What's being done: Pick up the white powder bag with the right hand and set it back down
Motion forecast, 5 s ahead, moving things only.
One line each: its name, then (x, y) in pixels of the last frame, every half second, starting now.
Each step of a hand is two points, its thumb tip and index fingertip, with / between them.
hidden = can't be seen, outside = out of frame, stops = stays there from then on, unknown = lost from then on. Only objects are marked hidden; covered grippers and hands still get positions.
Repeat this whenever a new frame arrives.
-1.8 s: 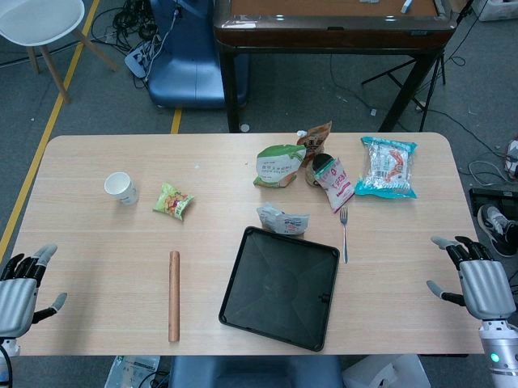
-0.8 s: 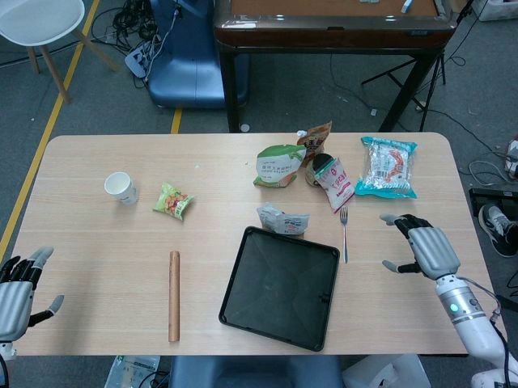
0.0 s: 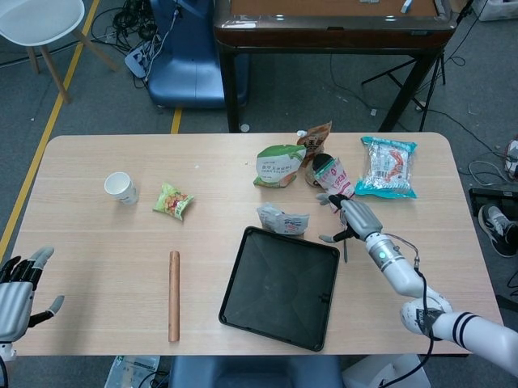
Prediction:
white powder bag: (282, 221) (282, 221) (283, 220) (290, 211) (300, 211) (315, 217) (325, 234) (331, 239) (336, 243) (337, 236) (349, 242)
right robot hand: (320, 237)/(316, 196) (296, 235)/(291, 198) (290, 232)/(283, 200) (294, 219)/(290, 194) (305, 213)/(297, 195) (317, 220)/(306, 207) (326, 227)/(310, 229) (331, 227)/(315, 238) (334, 231)/(318, 243) (337, 224)/(321, 234) (349, 230)/(334, 242)

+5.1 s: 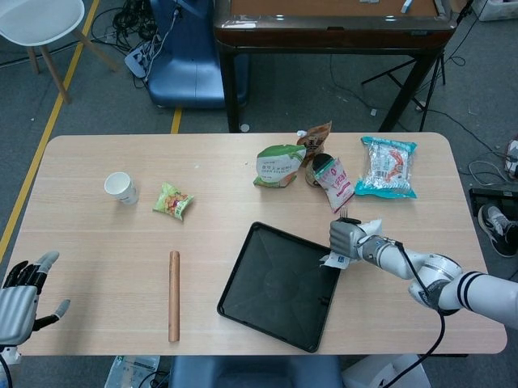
white powder bag: (352, 244) (346, 236) (345, 234) (335, 233) (325, 221) (315, 210) (304, 208) (294, 213) (292, 219) (292, 225) (292, 228)
left robot hand: (69, 301)/(57, 252) (69, 301)/(58, 252) (69, 300)/(58, 252) (72, 299)/(62, 251) (75, 298)/(66, 250) (76, 298)/(67, 250) (76, 298)/(67, 250) (75, 298)/(66, 250) (77, 298)/(69, 250) (79, 298)/(71, 250) (75, 297)/(67, 249)
right robot hand: (352, 232)/(337, 244) (346, 224)/(330, 232) (345, 222)/(329, 230) (337, 232)/(324, 229) (331, 225)/(318, 212) (320, 217)/(311, 196) (309, 214)/(302, 194) (298, 219)/(293, 199) (296, 227)/(287, 203) (300, 234)/(286, 209) (323, 232)/(306, 207)

